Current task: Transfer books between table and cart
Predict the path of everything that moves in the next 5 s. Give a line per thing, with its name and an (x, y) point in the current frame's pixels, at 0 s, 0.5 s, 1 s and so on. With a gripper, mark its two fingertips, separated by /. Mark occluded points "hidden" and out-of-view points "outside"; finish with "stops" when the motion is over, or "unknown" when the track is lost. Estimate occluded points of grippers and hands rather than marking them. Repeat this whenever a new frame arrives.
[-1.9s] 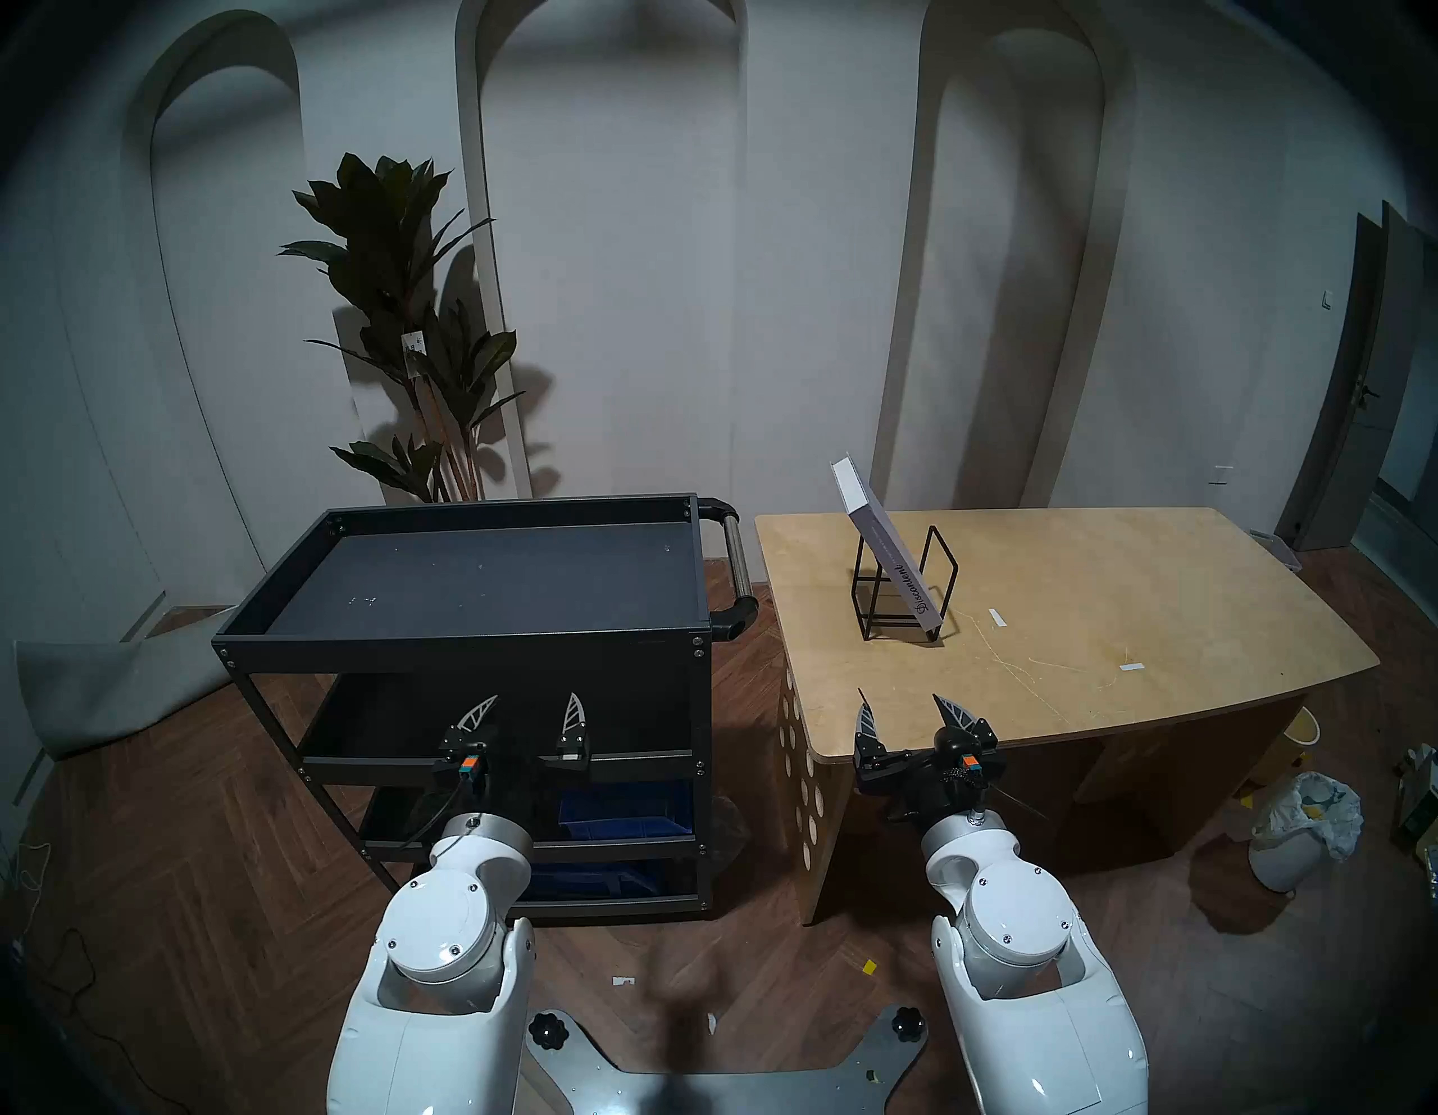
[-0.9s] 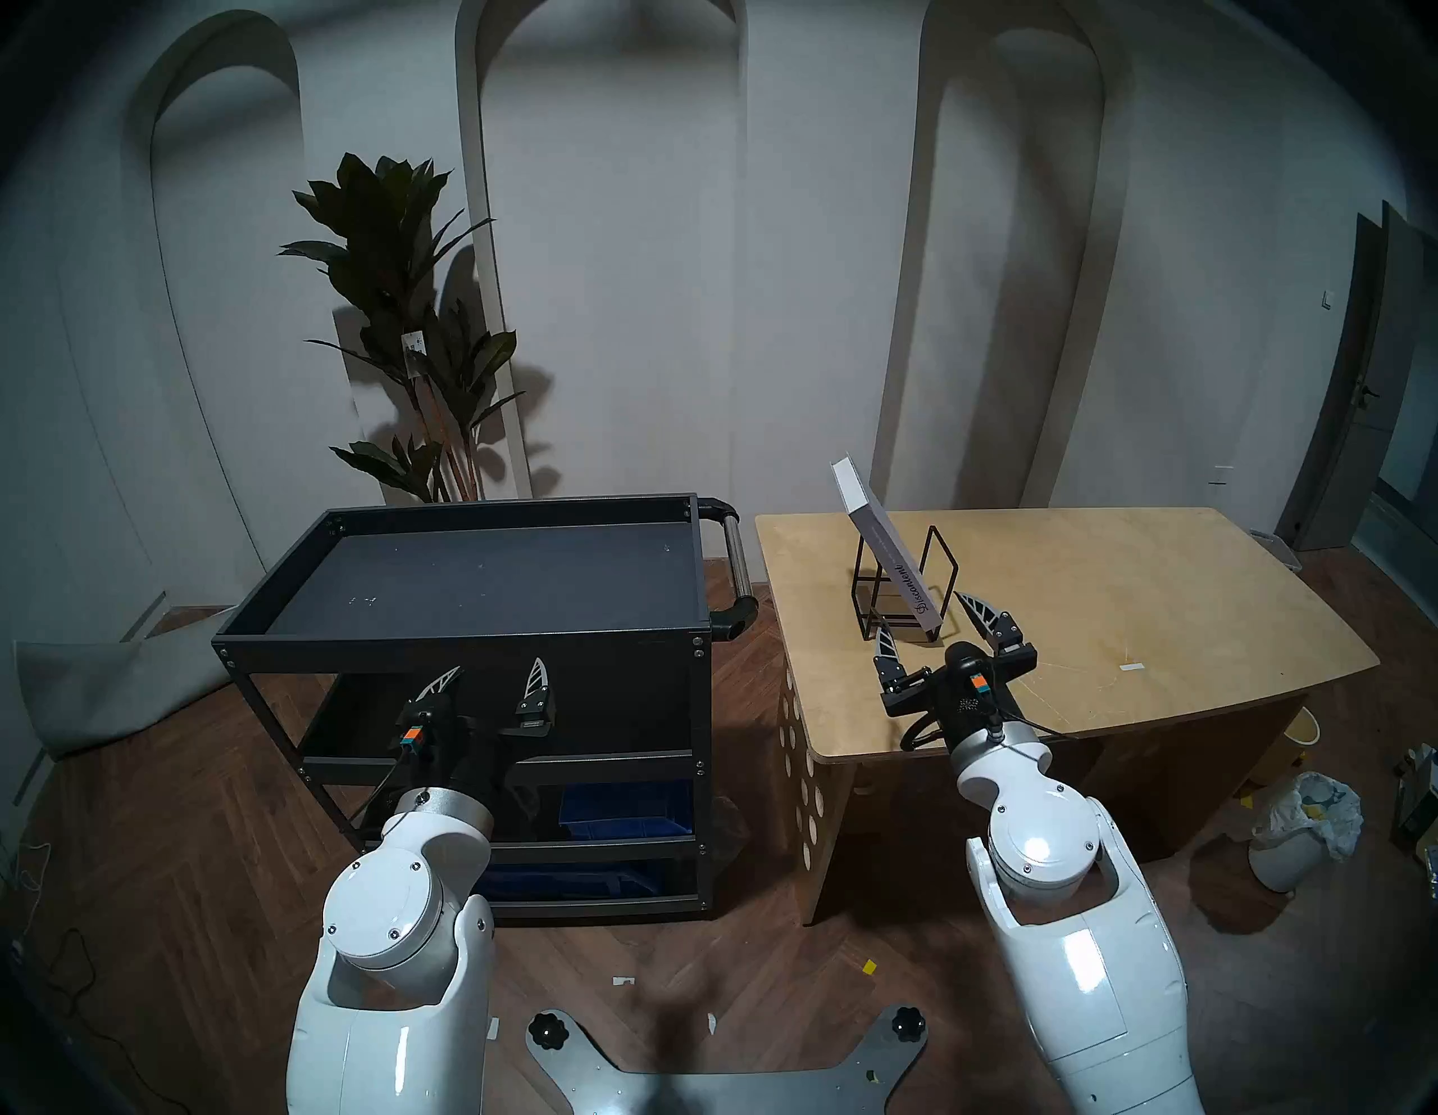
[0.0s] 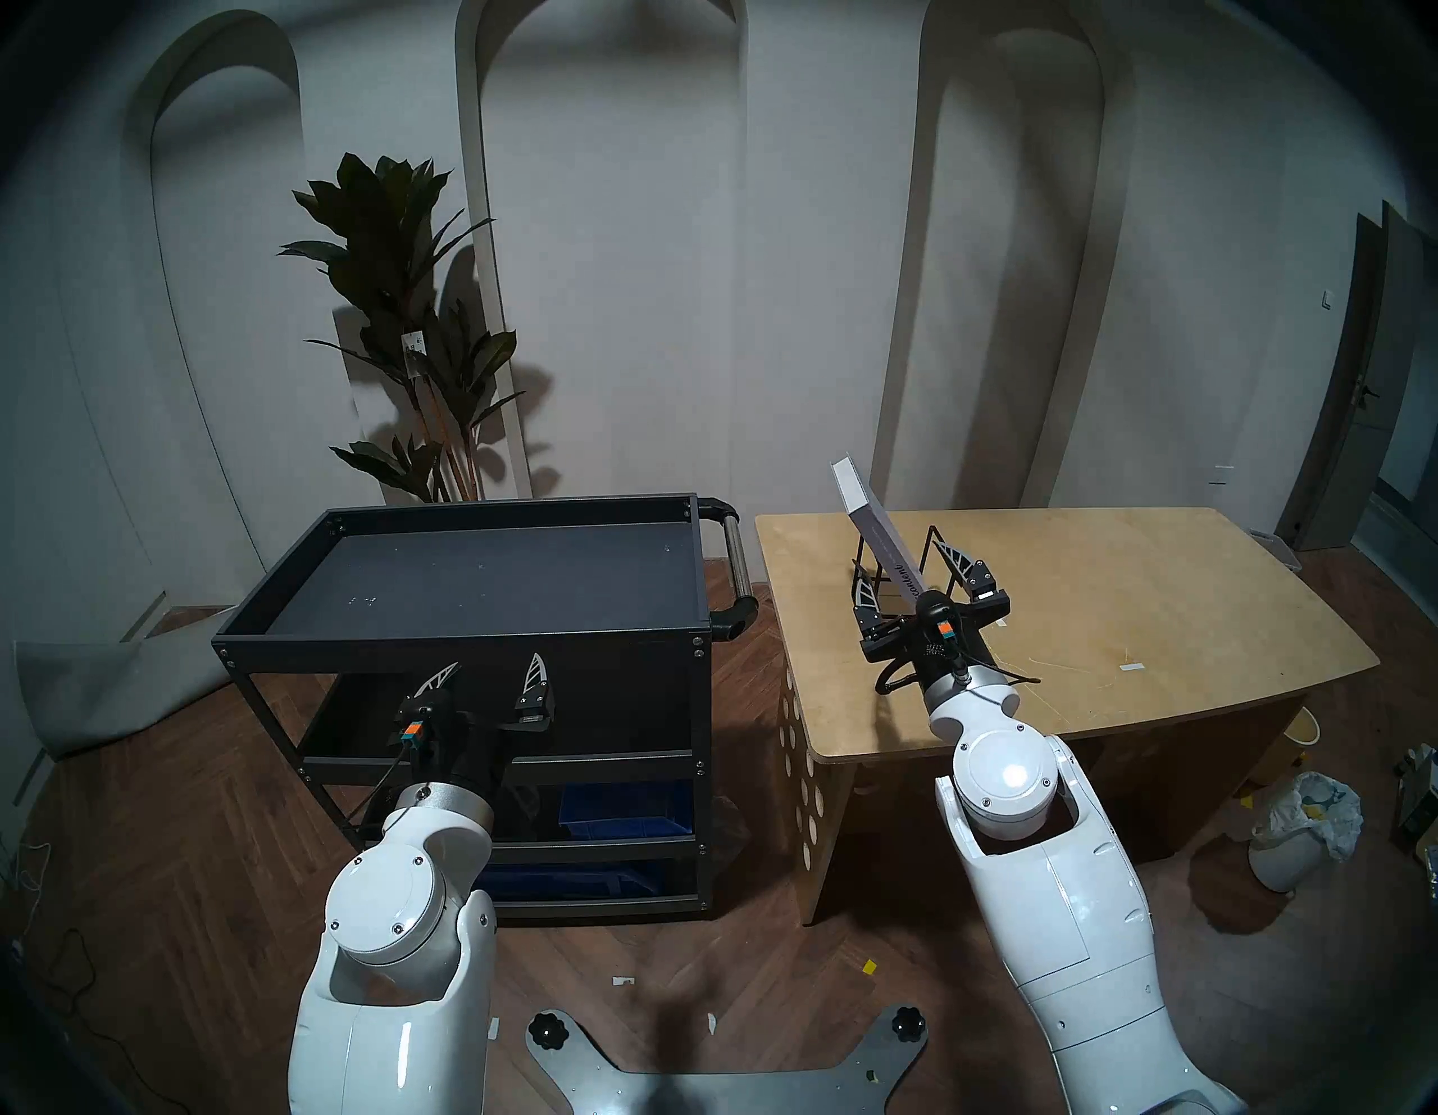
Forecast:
robot's right gripper: (934, 546)/(867, 571) (940, 546)/(875, 569) (934, 548)/(872, 573) (947, 564)/(889, 592) (946, 579)/(893, 608) (936, 577)/(887, 609) (927, 577)/(880, 609) stops

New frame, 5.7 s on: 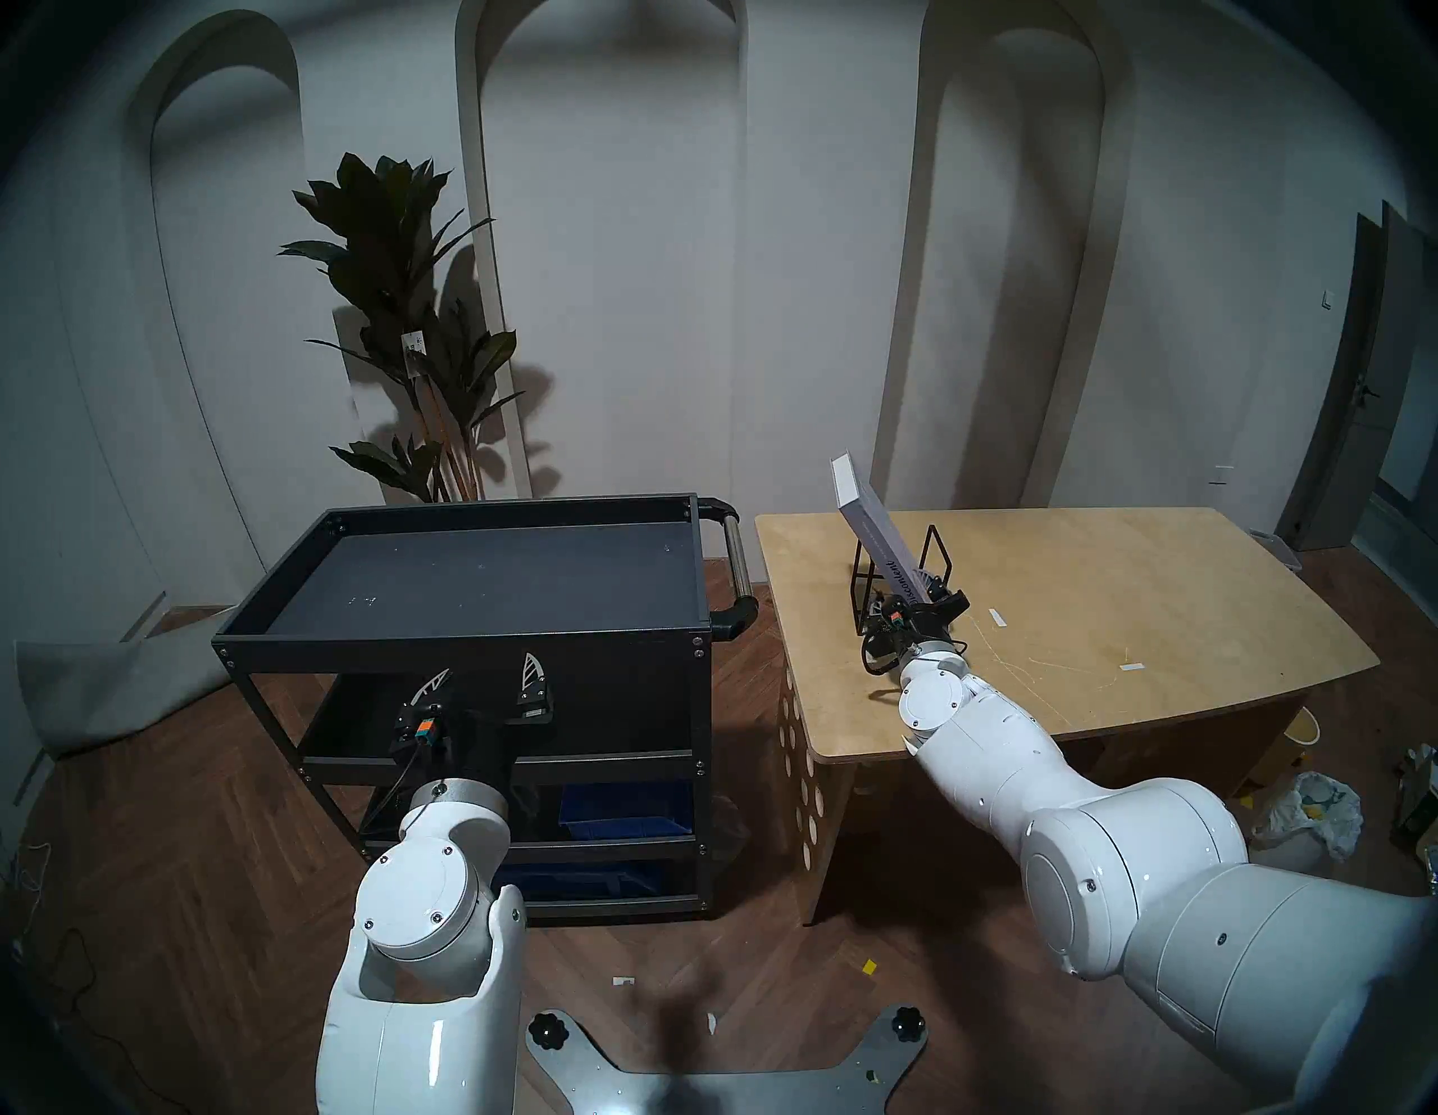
purple-grey book: (883, 540) (878, 530) (888, 506) (905, 469) (905, 443) (869, 425) (825, 415) (757, 410) (702, 422) (683, 423) (672, 421)
robot's left gripper: (452, 669)/(527, 656) (456, 668)/(531, 655) (469, 665)/(543, 653) (477, 663)/(551, 651) (483, 637)/(558, 627) (486, 538)/(568, 526) (501, 485)/(583, 465) (492, 448)/(590, 444) (490, 393)/(597, 396) (516, 406)/(612, 406) (541, 405)/(631, 402)
robot's right gripper: (913, 572)/(875, 593) (902, 574)/(887, 583) (918, 548)/(902, 555) (928, 528)/(912, 534) (925, 503)/(906, 507) (875, 493)/(856, 496) (833, 484)/(813, 486) (775, 483)/(754, 485) (725, 499)/(705, 504) (718, 501)/(698, 506) (705, 499)/(685, 504)

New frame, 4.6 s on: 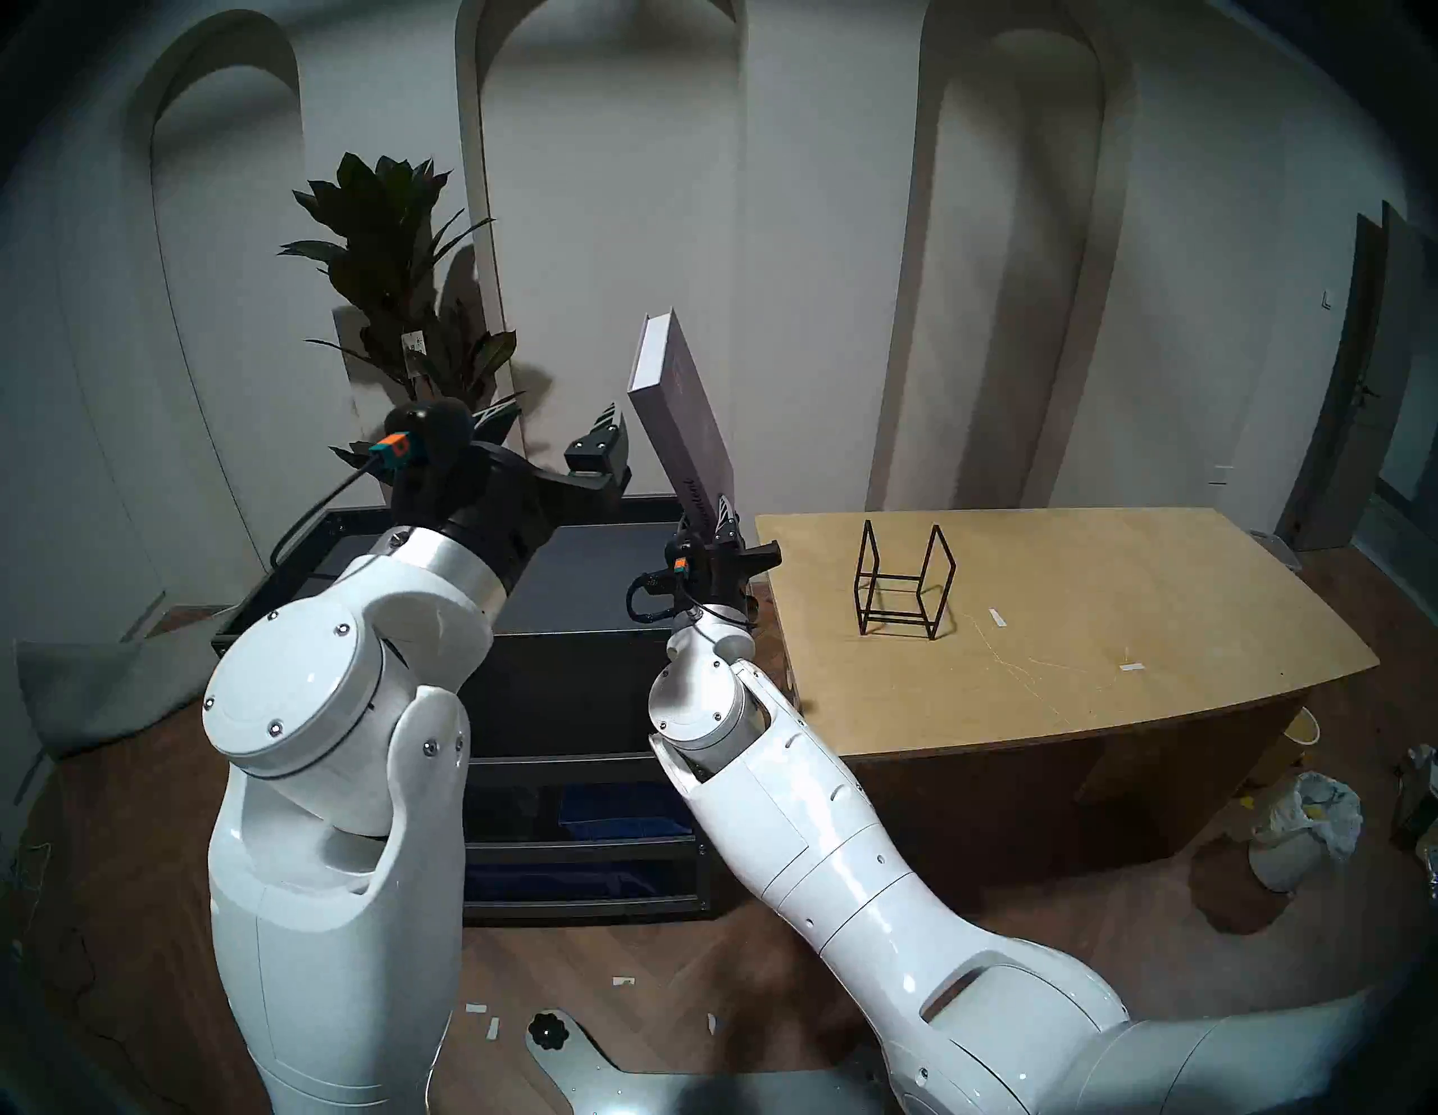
purple-grey book: (681, 423) (670, 420) (661, 423) (663, 425) (660, 403) (654, 391) (652, 393) (652, 397) (649, 402) stops
robot's left gripper: (518, 404)/(612, 403) (545, 399)/(636, 397) (564, 396)/(652, 400) (577, 399)/(662, 403) (585, 397)/(669, 398) (587, 399)/(669, 396) (598, 382)/(639, 379) (616, 379)/(637, 377) (615, 378)/(636, 376) (607, 376)/(627, 374) (602, 369)/(621, 367)
robot's right gripper: (715, 500)/(695, 505) (702, 498)/(682, 503) (691, 500)/(672, 505) (694, 504)/(674, 508) (690, 486)/(670, 490) (685, 474)/(663, 477) (683, 479)/(661, 483) (683, 483)/(662, 487) (686, 483)/(663, 487) (714, 486)/(646, 499) (718, 500)/(650, 514)

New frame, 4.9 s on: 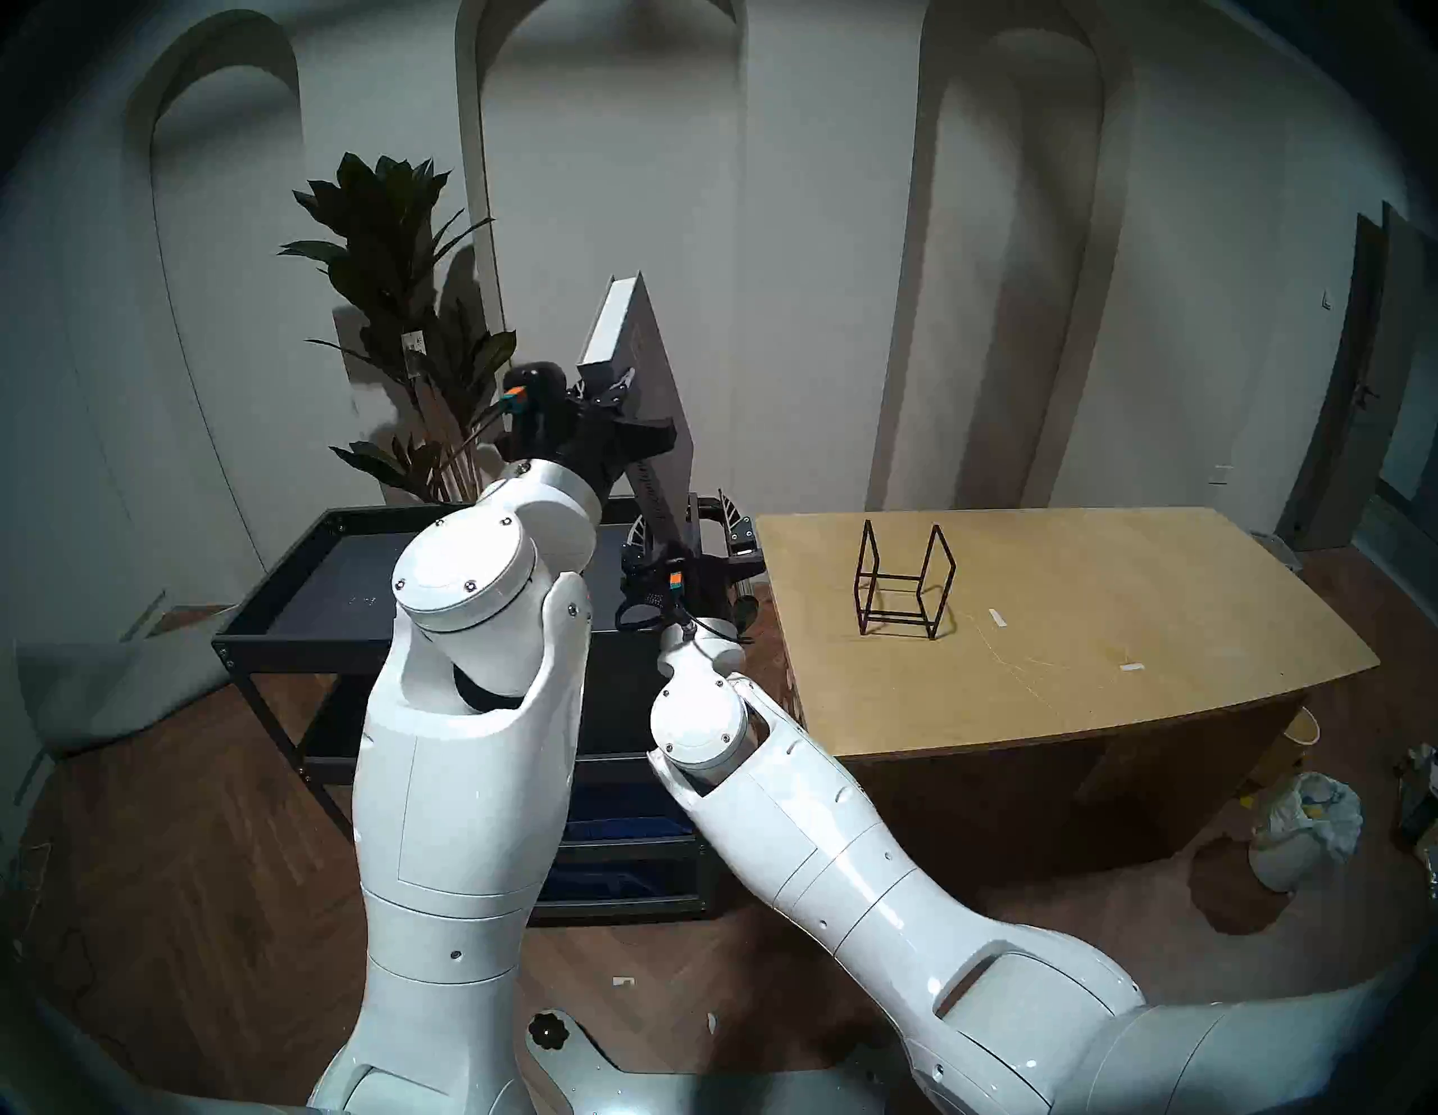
purple-grey book: (640, 405) (636, 416) (627, 411) (617, 407) (616, 427) (624, 460) (628, 483) (628, 495) stops
robot's left gripper: (606, 370)/(626, 368) (581, 353)/(600, 350) (571, 316)/(590, 313) (583, 316)/(602, 313) (587, 362)/(605, 361) (612, 402)/(628, 402) (617, 430)/(632, 431) (620, 434)/(635, 436) (617, 452)/(631, 453) stops
robot's right gripper: (716, 495)/(648, 509) (736, 503)/(666, 516) (729, 522)/(656, 540) (778, 521)/(703, 537) (951, 475)/(872, 475) (1039, 468)/(969, 452) (1047, 481)/(984, 462) stops

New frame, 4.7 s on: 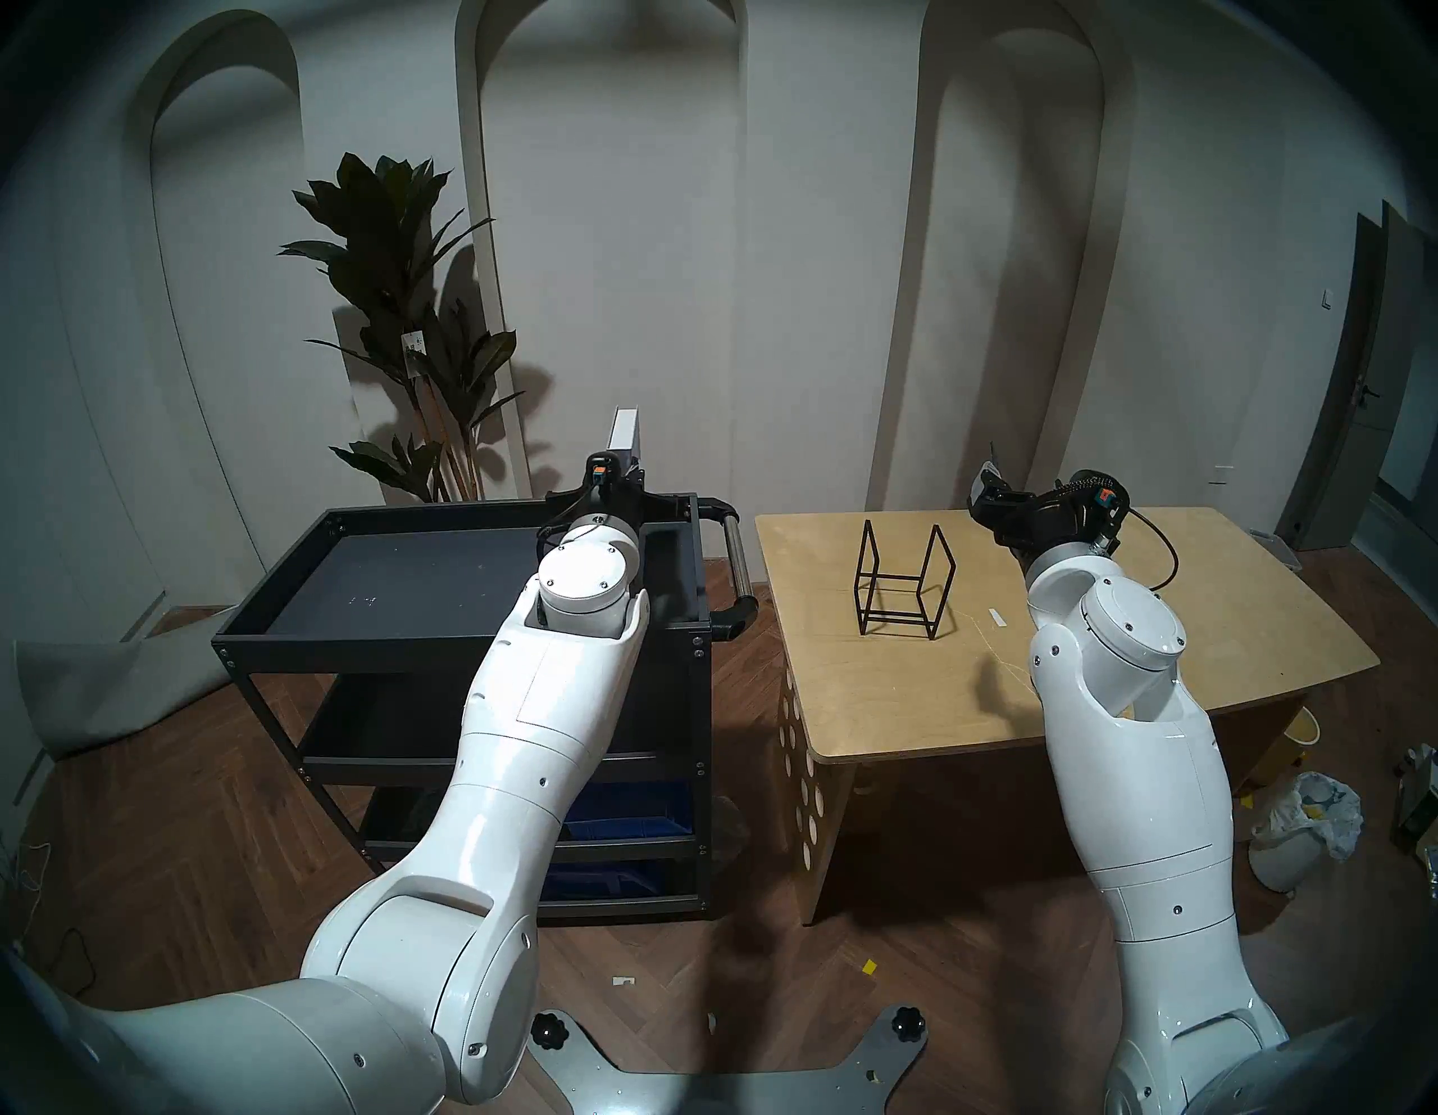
robot's left gripper: (615, 453)/(633, 454) (609, 451)/(650, 454) (597, 449)/(658, 454) (595, 447)/(656, 451) (588, 433)/(651, 436) (567, 393)/(636, 393) (503, 360)/(580, 357) (464, 441)/(539, 443) (466, 499)/(538, 502) stops
robot's right gripper: (1052, 486)/(989, 466) (1051, 486)/(988, 466) (1050, 484)/(986, 465) (1049, 482)/(985, 464) (1046, 481)/(983, 463) (1028, 483)/(965, 466) (1008, 484)/(944, 471) (985, 493)/(920, 486) (976, 518)/(916, 511) (961, 507)/(902, 500) (954, 511)/(895, 505)

